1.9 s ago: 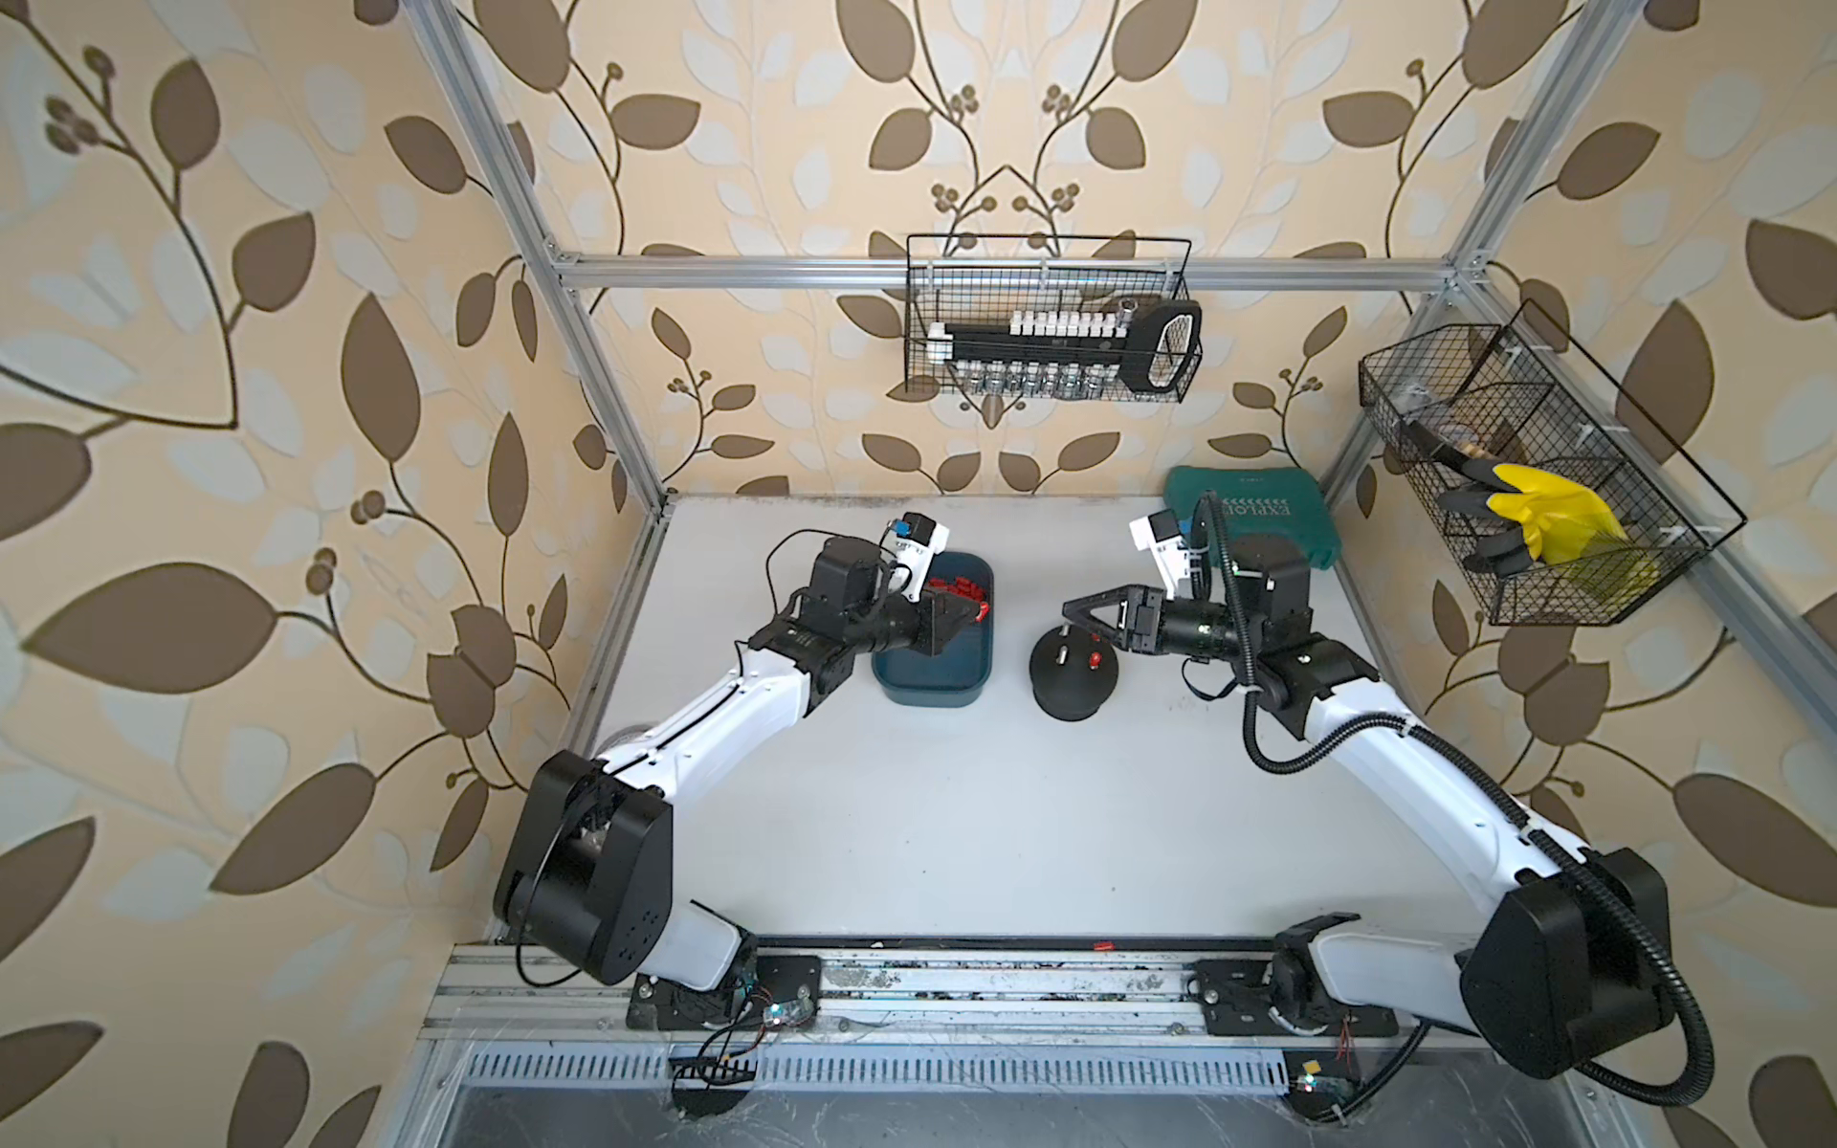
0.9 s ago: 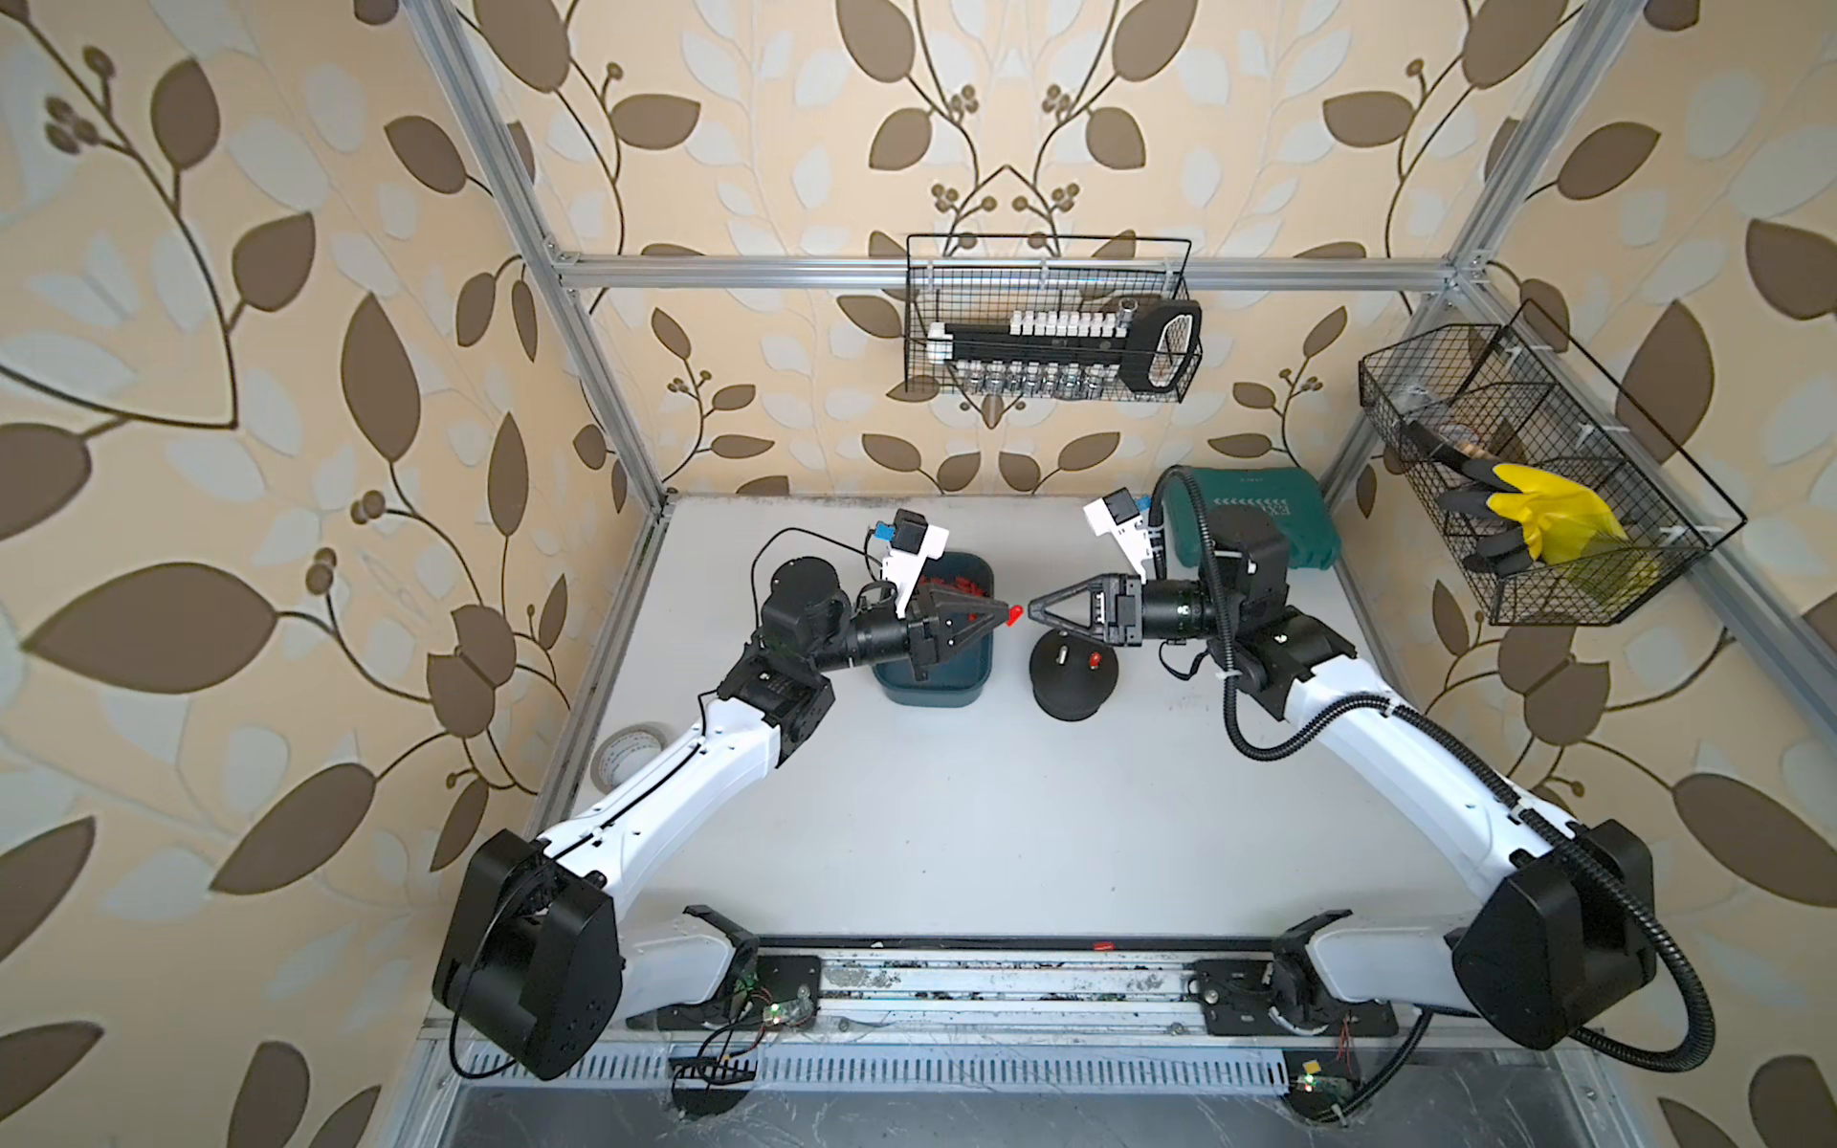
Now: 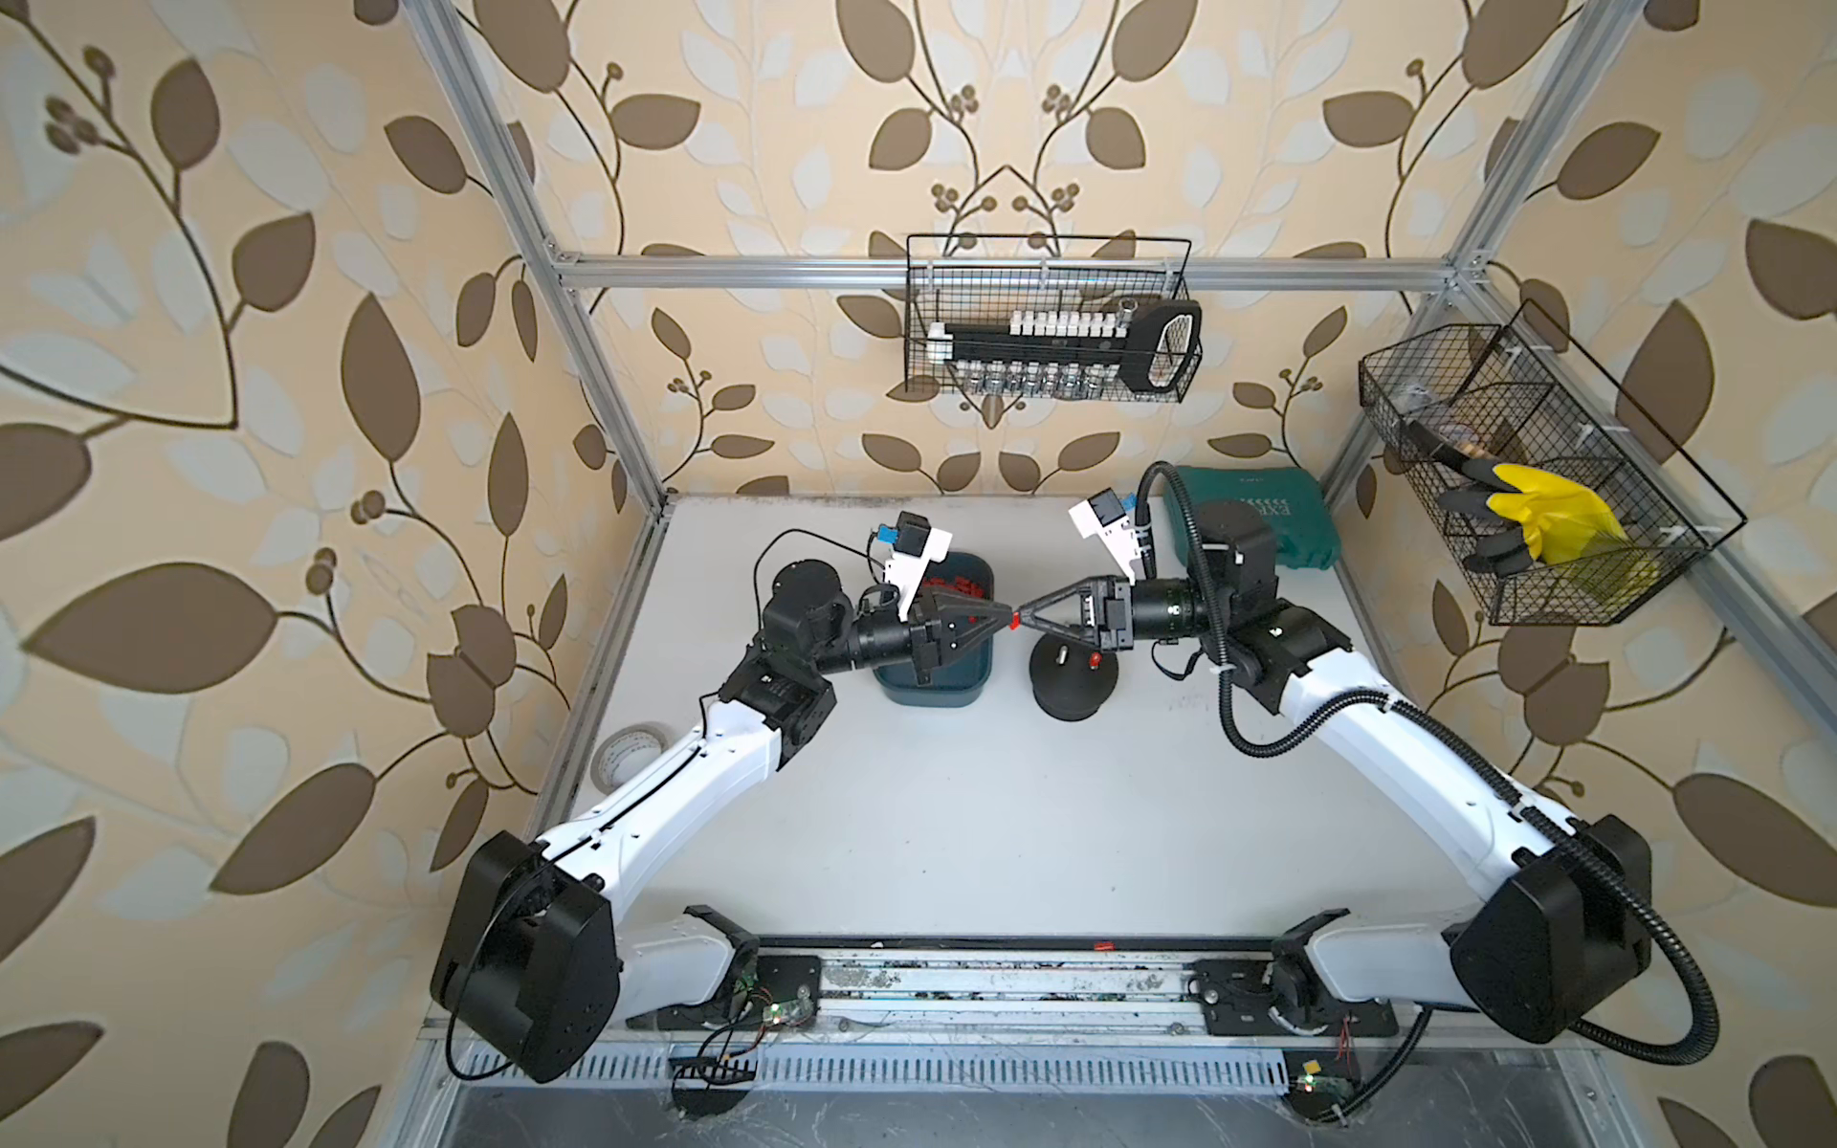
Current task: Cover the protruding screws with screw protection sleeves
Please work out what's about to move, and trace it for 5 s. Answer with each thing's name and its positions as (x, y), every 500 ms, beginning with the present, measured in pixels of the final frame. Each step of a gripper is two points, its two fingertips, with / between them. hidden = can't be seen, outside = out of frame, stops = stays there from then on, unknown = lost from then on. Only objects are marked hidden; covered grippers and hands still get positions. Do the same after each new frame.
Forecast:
red screw sleeve: (1016, 617) (1016, 617) (1015, 626) (1013, 657) stops
robot's left gripper: (1010, 614)/(1011, 615) (1011, 614)/(1012, 615) (1014, 648)/(1038, 696) (999, 654)/(1022, 700) (1004, 657)/(1019, 688) (1011, 670)/(1017, 683) stops
robot's right gripper: (1020, 615)/(1021, 614) (1021, 616)/(1021, 615) (1028, 612)/(1028, 612) (1017, 649)/(1018, 649) (1014, 672)/(1015, 671) stops

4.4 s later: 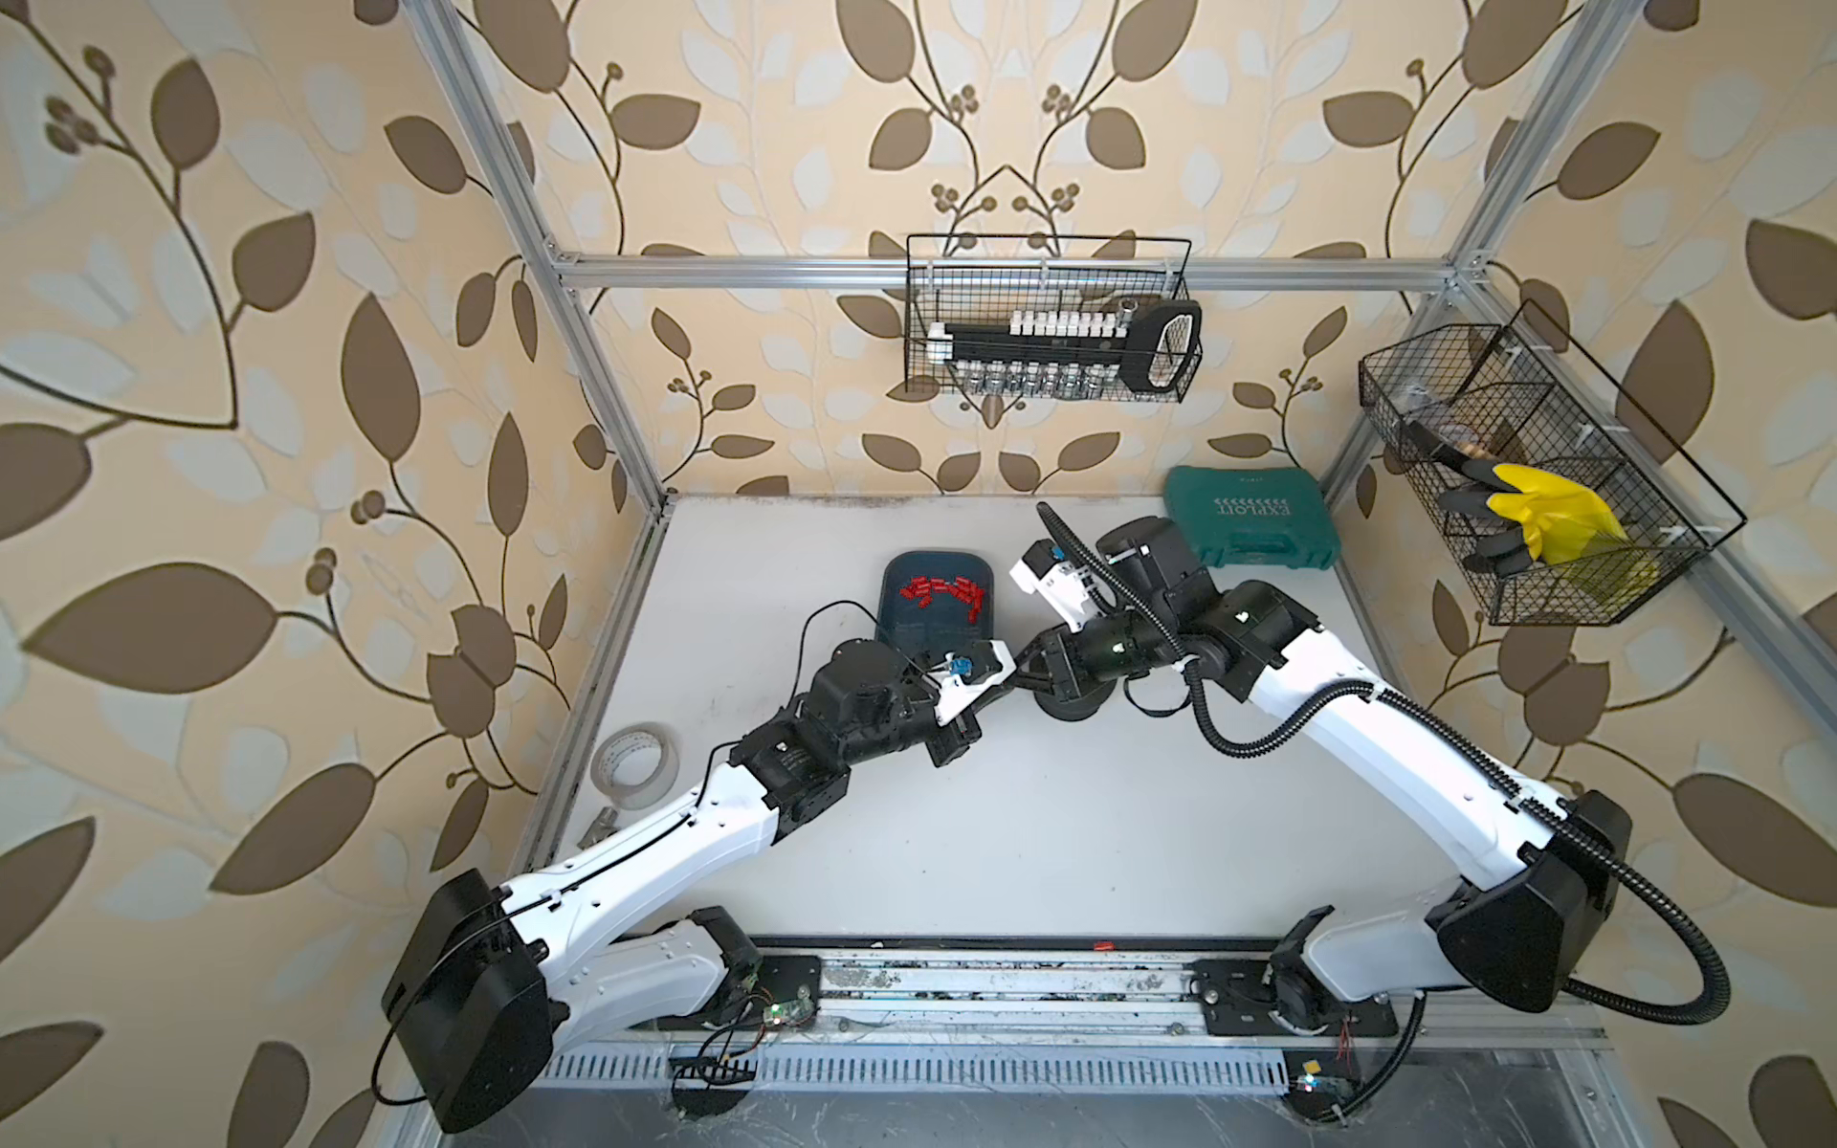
red screw sleeve: (1013, 677) (1017, 671) (1020, 664) (1029, 652) (1048, 632) (1069, 607) stops
robot's left gripper: (1011, 686)/(1012, 688) (1011, 686)/(1012, 688) (1009, 671)/(1023, 700) (977, 696)/(994, 726) (945, 712)/(964, 740) stops
robot's right gripper: (1002, 678)/(1007, 675) (1003, 676)/(1007, 674) (1005, 668)/(1008, 667) (1042, 635)/(1044, 635) (1060, 625)/(1061, 627) (1074, 595)/(1078, 596) stops

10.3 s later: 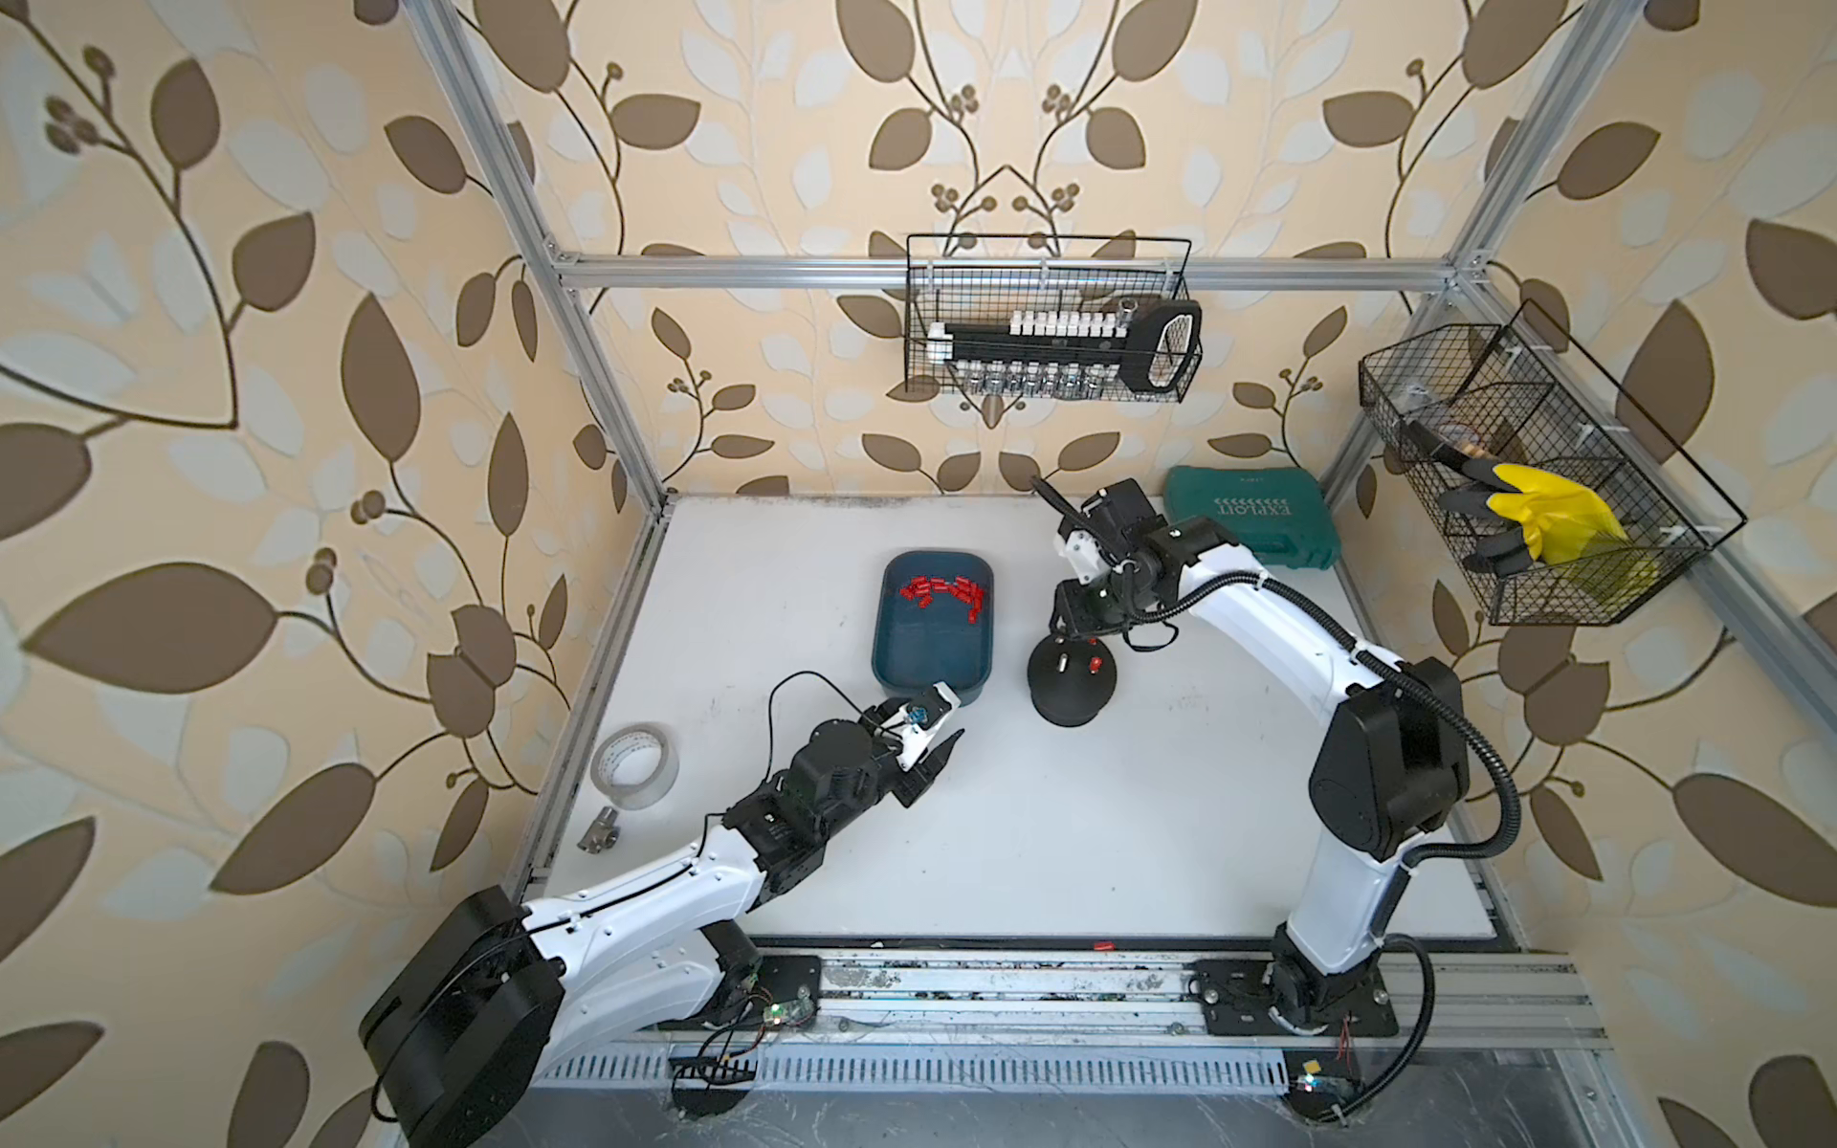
robot's left gripper: (933, 701)/(960, 732) (933, 701)/(960, 732) (934, 699)/(961, 730) (908, 661)/(968, 710) (931, 537)/(967, 539) (937, 577)/(963, 579) (957, 601)/(977, 602) (964, 612)/(979, 613) (967, 613)/(974, 613) (958, 616)/(961, 616) (976, 589)/(982, 588)
robot's right gripper: (1052, 629)/(1076, 625) (1065, 609)/(1096, 608) (1065, 622)/(1097, 619) (1067, 620)/(1104, 617) (1109, 636)/(1149, 636) (1103, 648)/(1142, 646) (1102, 647)/(1141, 646) (1100, 654)/(1140, 653) (1098, 656)/(1138, 655) (1084, 647)/(1123, 645) (1021, 638)/(1042, 629)

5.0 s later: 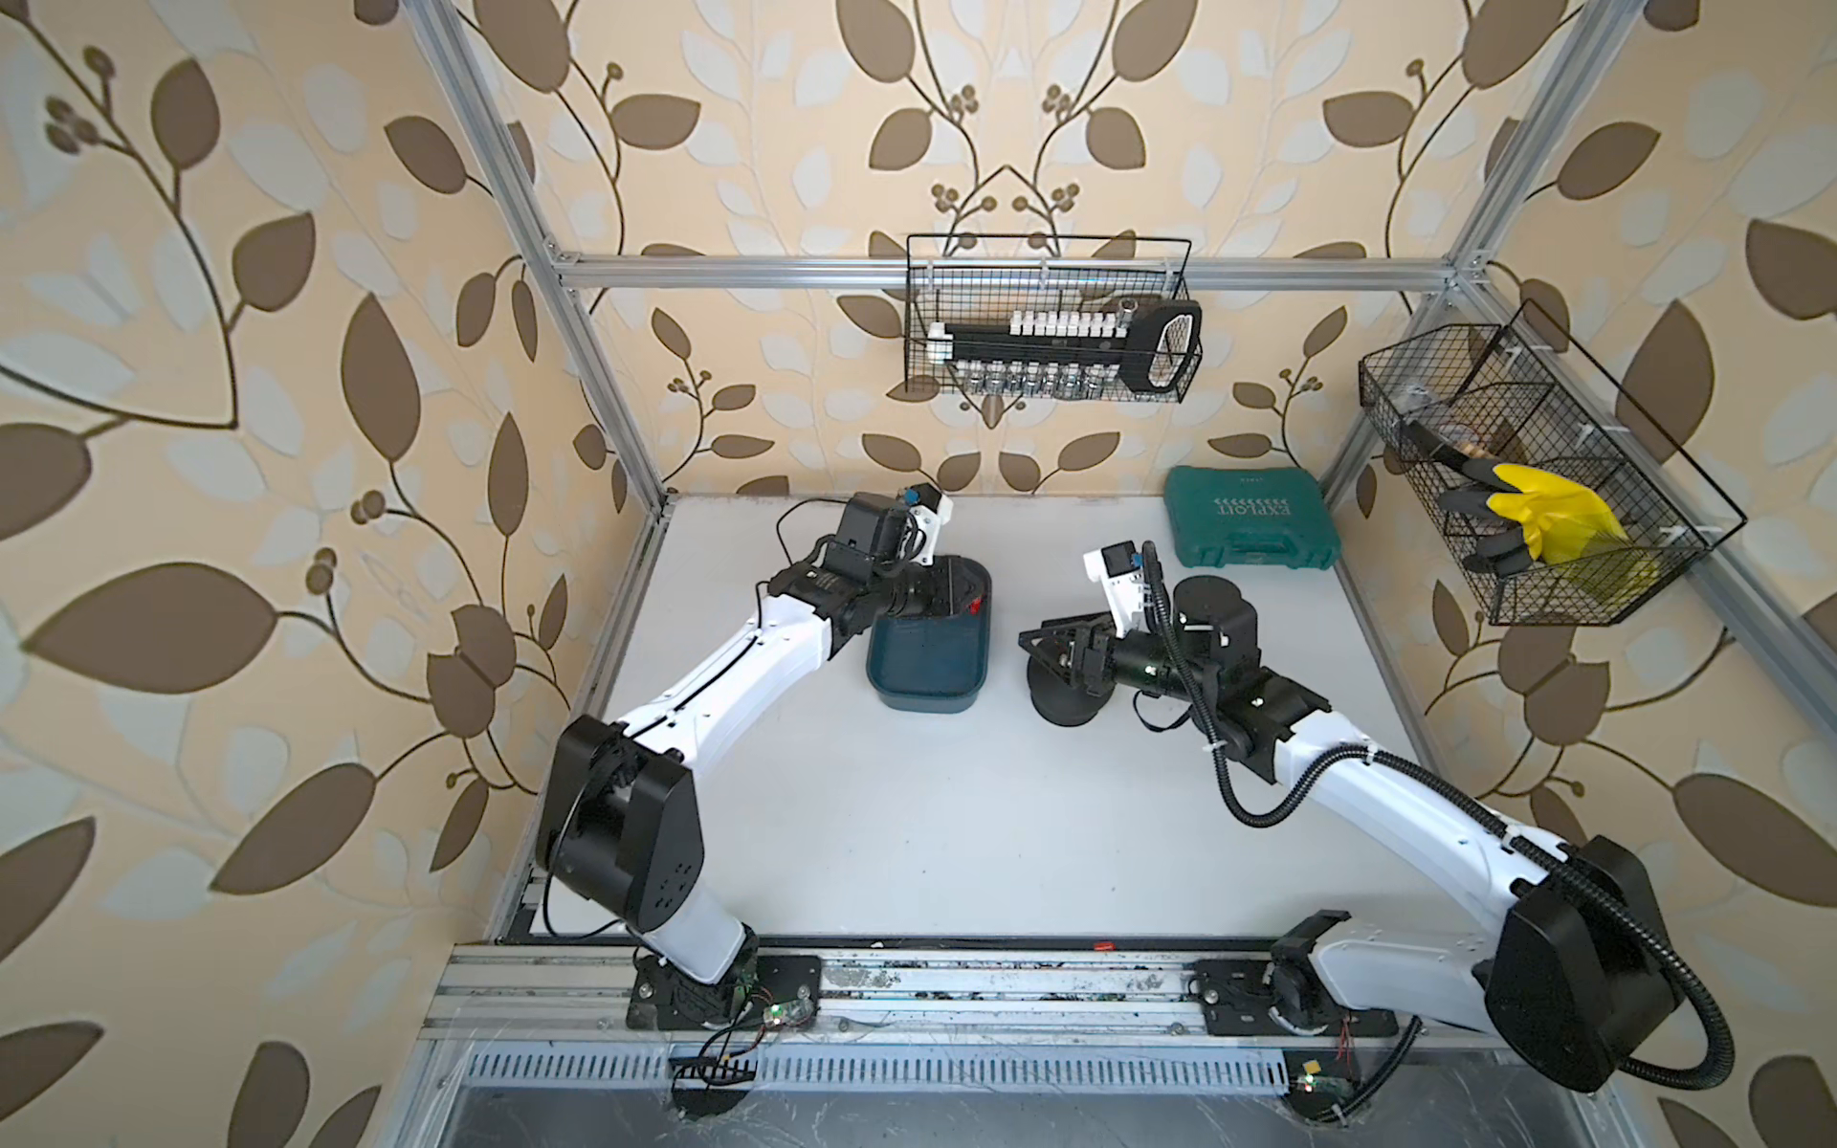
red screw sleeve: (979, 603) (1008, 579) (1011, 583) (1007, 588) (1006, 588) (1002, 588) hidden hidden hidden hidden (1036, 841)
robot's left gripper: (976, 589)/(982, 588) (1005, 565)/(1010, 565) (1009, 574)/(1012, 576) (1001, 575)/(1002, 580) (1000, 578)/(1001, 584) (997, 574)/(999, 580) (994, 577)/(995, 582) (1028, 728)/(1033, 735) (1044, 854)/(1047, 864) (1051, 822)/(1057, 858) (884, 665)/(928, 685)
robot's right gripper: (1021, 638)/(1042, 629) (1056, 622)/(1065, 613) (1056, 616)/(1053, 606) (1026, 608)/(1022, 599) (1010, 595)/(1006, 588) (1002, 592)/(1000, 590) (999, 595)/(999, 595) (1172, 614)/(1176, 614) (1191, 685)/(1197, 685) (1196, 681)/(1205, 682) (1024, 728)/(1040, 703)

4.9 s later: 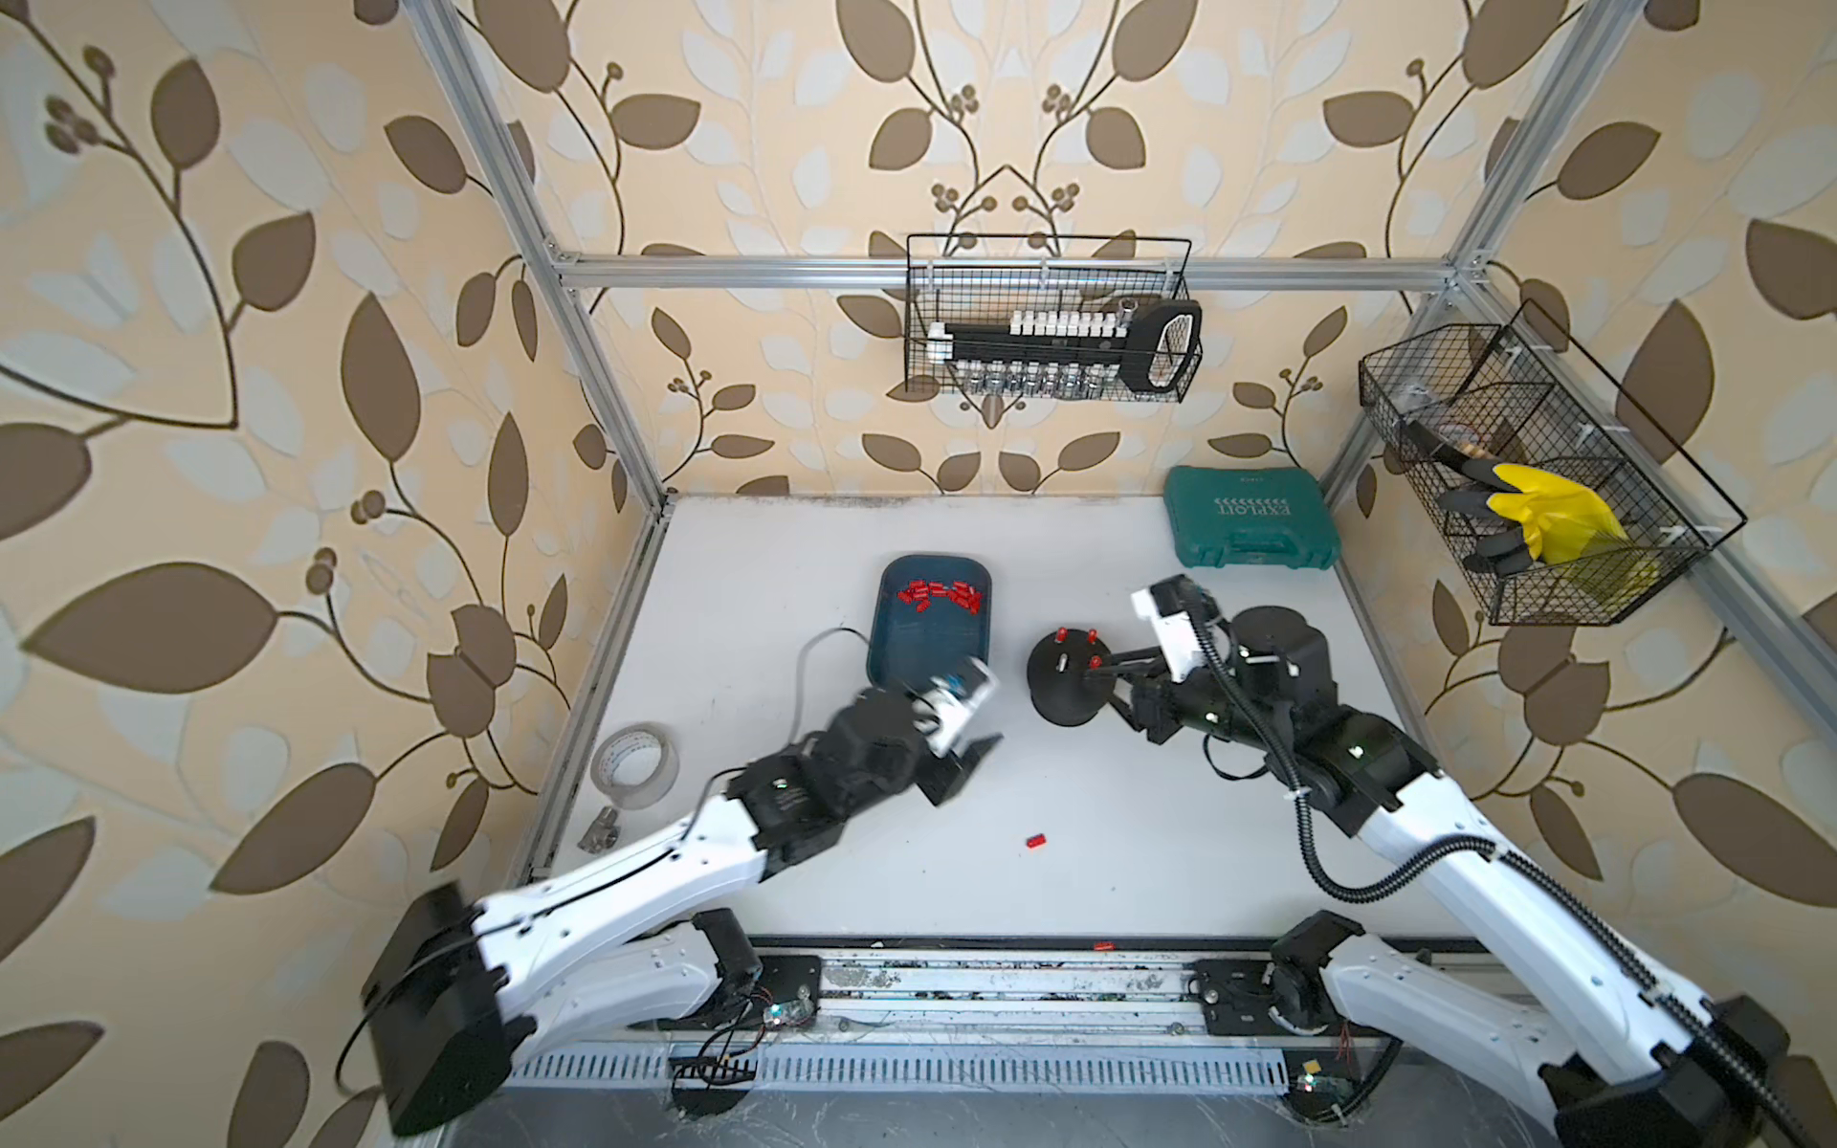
red screw sleeve: (1036, 841) (1036, 841) hidden hidden hidden hidden hidden hidden hidden (1053, 611) (1059, 616)
robot's left gripper: (963, 702)/(997, 739) (843, 724)/(879, 716) (844, 745)/(880, 737) (849, 748)/(885, 742) (852, 748)/(887, 742) (852, 747)/(887, 742) (852, 747)/(887, 742) (852, 748)/(887, 742) (875, 727)/(907, 726) (892, 696)/(924, 698) (893, 695)/(925, 698)
robot's right gripper: (1084, 679)/(1104, 666) (1021, 832)/(1022, 799) (1041, 862)/(1036, 831) (1029, 846)/(1025, 823) (1037, 851)/(1035, 833) (1036, 852)/(1033, 832) (1032, 845)/(1031, 835) (1022, 837)/(1022, 830) (989, 761)/(991, 755) (1029, 616)/(1032, 617) (1059, 599)/(1063, 600)

